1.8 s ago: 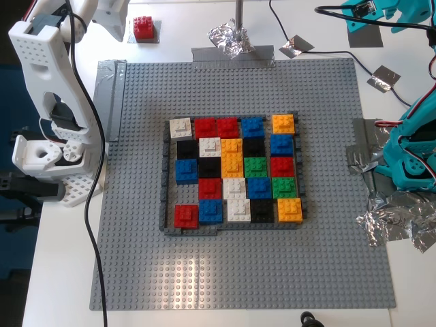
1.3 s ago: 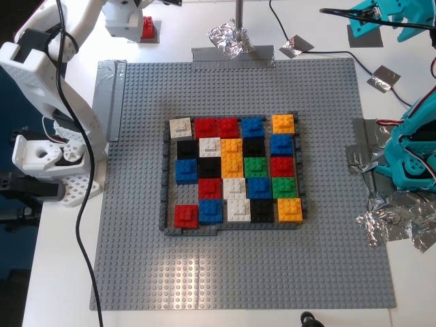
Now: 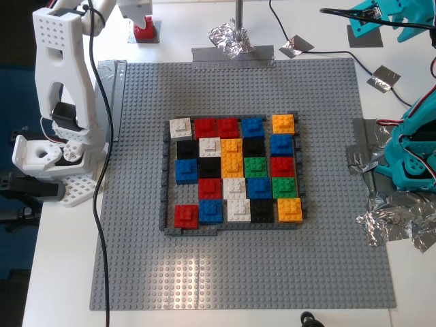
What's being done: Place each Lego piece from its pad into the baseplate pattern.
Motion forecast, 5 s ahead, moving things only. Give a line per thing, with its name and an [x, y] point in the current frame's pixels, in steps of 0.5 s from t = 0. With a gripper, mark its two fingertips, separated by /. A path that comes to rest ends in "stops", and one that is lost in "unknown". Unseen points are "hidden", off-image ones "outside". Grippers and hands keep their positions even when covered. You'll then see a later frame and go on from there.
red Lego brick: [144, 28] [144, 28] [144, 28] [142, 22] [144, 17] [153, 27] [168, 74] [172, 125] [183, 183] [185, 186] [186, 189]
left white gripper: [143, 28]/[142, 15] [144, 28]/[143, 16] [144, 27]/[144, 19] [143, 22]/[142, 13] [144, 19]/[144, 10] [150, 29]/[153, 20] [161, 76]/[170, 69] [166, 124]/[177, 121] [176, 179]/[187, 179] [178, 183]/[190, 183] [180, 187]/[191, 187]

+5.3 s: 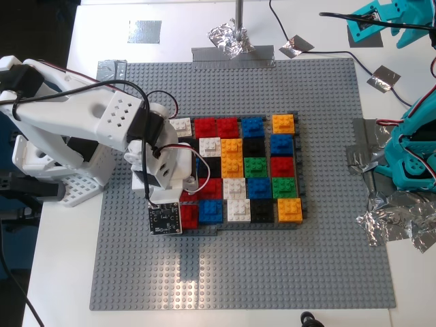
red Lego brick: [187, 190] [187, 192] [187, 194] [188, 196] [187, 193] [187, 185] [187, 170] [188, 164] [186, 169] [183, 189] [185, 191]
left white gripper: [181, 189]/[192, 189] [181, 191]/[192, 191] [181, 193]/[192, 192] [181, 195]/[193, 194] [181, 192]/[192, 191] [181, 184]/[192, 183] [181, 170]/[193, 169] [181, 162]/[193, 161] [179, 167]/[191, 166] [176, 188]/[188, 187] [178, 190]/[190, 188]

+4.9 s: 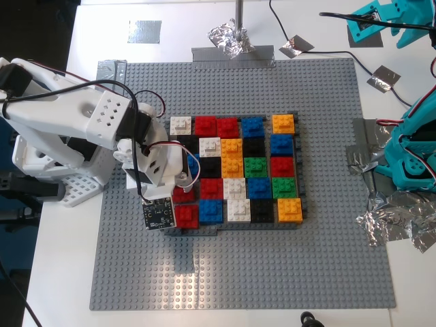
left white gripper: [177, 190]/[189, 189] [181, 188]/[194, 187] [179, 186]/[198, 185] [170, 134]/[187, 130] [176, 127]/[187, 123] [184, 127]/[195, 123] [192, 126]/[202, 122] [194, 122]/[205, 118] [171, 120]/[181, 113] [168, 122]/[177, 115] [171, 125]/[178, 119]

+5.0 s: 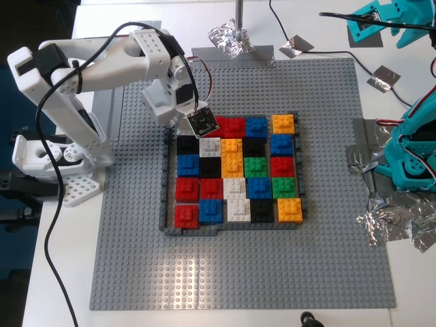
white Lego brick: [187, 126] [194, 126] [198, 126] stops
black Lego brick: [188, 145] [188, 145] [188, 145] hidden hidden hidden [200, 145] stops
small dark gray Lego piece: [166, 154] [166, 154] [166, 154] [166, 154] [164, 154] [154, 153] [144, 152] [140, 152] stops
left white gripper: [171, 125]/[178, 119] [177, 125]/[185, 119] [179, 129]/[186, 123] [172, 139]/[180, 134] [168, 147]/[177, 142] [173, 147]/[182, 142] [178, 147]/[187, 142] [177, 148]/[187, 143] [178, 151]/[189, 146] [184, 156]/[195, 151] [189, 161]/[200, 155]

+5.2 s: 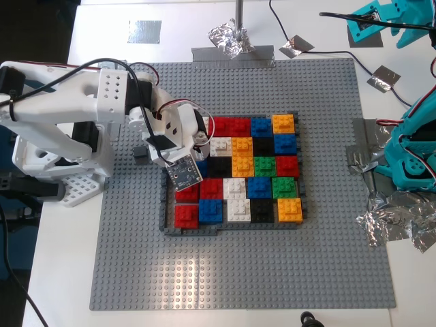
red Lego brick: [187, 190] [187, 190] [187, 190] [187, 190] [187, 190] [187, 190] [189, 190] [194, 189] [196, 188] stops
blue Lego brick: [196, 168] hidden [185, 166] [189, 166] [194, 165] stops
left white gripper: [191, 163]/[202, 157] [184, 159]/[196, 154] [168, 165]/[178, 160] [170, 167]/[180, 163] [171, 166]/[181, 162] [170, 174]/[180, 171] [171, 189]/[181, 185] [174, 194]/[184, 190] [170, 200]/[180, 195] [166, 207]/[176, 201] [171, 208]/[181, 202]

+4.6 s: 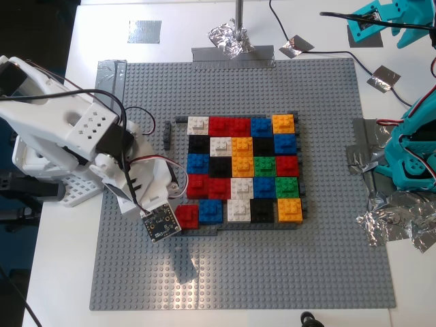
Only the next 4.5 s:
red Lego brick: [186, 216] [192, 215] [198, 214] stops
left white gripper: [166, 208]/[175, 202] [173, 208]/[183, 202] [180, 208]/[190, 202] [180, 191]/[191, 186] [176, 144]/[187, 138] [162, 98]/[172, 89] [136, 66]/[141, 56] [114, 38]/[117, 26] [116, 32]/[119, 20] [120, 35]/[122, 22]

